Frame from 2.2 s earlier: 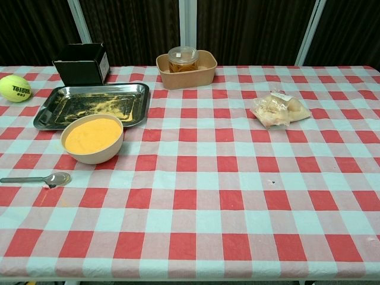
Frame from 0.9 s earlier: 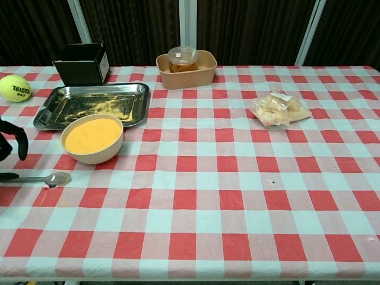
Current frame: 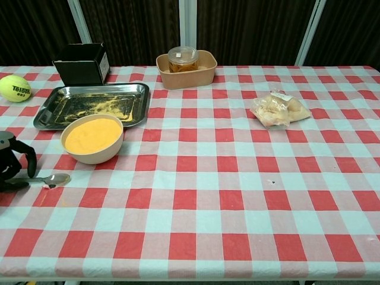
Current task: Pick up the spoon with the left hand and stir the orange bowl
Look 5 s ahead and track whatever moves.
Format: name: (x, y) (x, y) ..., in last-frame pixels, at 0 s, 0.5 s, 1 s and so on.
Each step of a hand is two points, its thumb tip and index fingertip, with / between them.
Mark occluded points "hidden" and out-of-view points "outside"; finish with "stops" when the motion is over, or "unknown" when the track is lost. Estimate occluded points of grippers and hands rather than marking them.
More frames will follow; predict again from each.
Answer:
metal spoon: (38, 180) (37, 180) (22, 151) (57, 120) (71, 128) stops
left robot hand: (27, 185)/(31, 176) (27, 184)/(30, 176) (11, 154)/(14, 147) (46, 120)/(50, 113) (60, 128)/(64, 121) (61, 129)/(66, 123) (58, 127)/(66, 121) (57, 128)/(66, 122) (58, 132)/(62, 124) stops

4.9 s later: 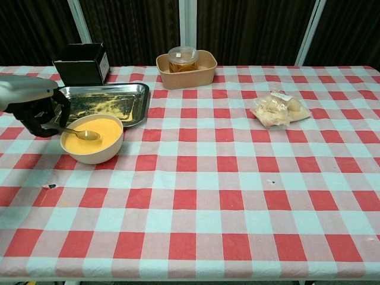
metal spoon: (71, 131) (72, 122) (75, 115) (77, 114) (79, 117) (85, 127) (81, 119) (77, 118) (80, 121) (73, 114) (68, 114)
left robot hand: (57, 132)/(62, 126) (56, 122)/(62, 116) (58, 109)/(64, 104) (60, 103)/(66, 98) (63, 105)/(69, 100) (70, 120)/(77, 114) (64, 111)/(70, 105) (60, 107)/(66, 102) (64, 114)/(69, 108) (55, 108)/(59, 103) (51, 106)/(55, 100)

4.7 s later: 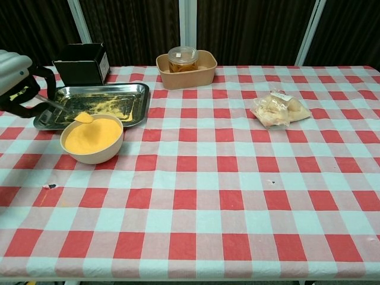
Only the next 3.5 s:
metal spoon: (65, 109) (70, 117) (73, 120) (75, 117) (79, 116) (75, 104) (77, 87) (83, 88)
left robot hand: (47, 105)/(50, 99) (53, 107)/(59, 102) (58, 105)/(64, 100) (60, 97)/(67, 92) (64, 97)/(71, 92) (60, 88)/(64, 82) (59, 83)/(61, 78) (69, 95)/(68, 82)

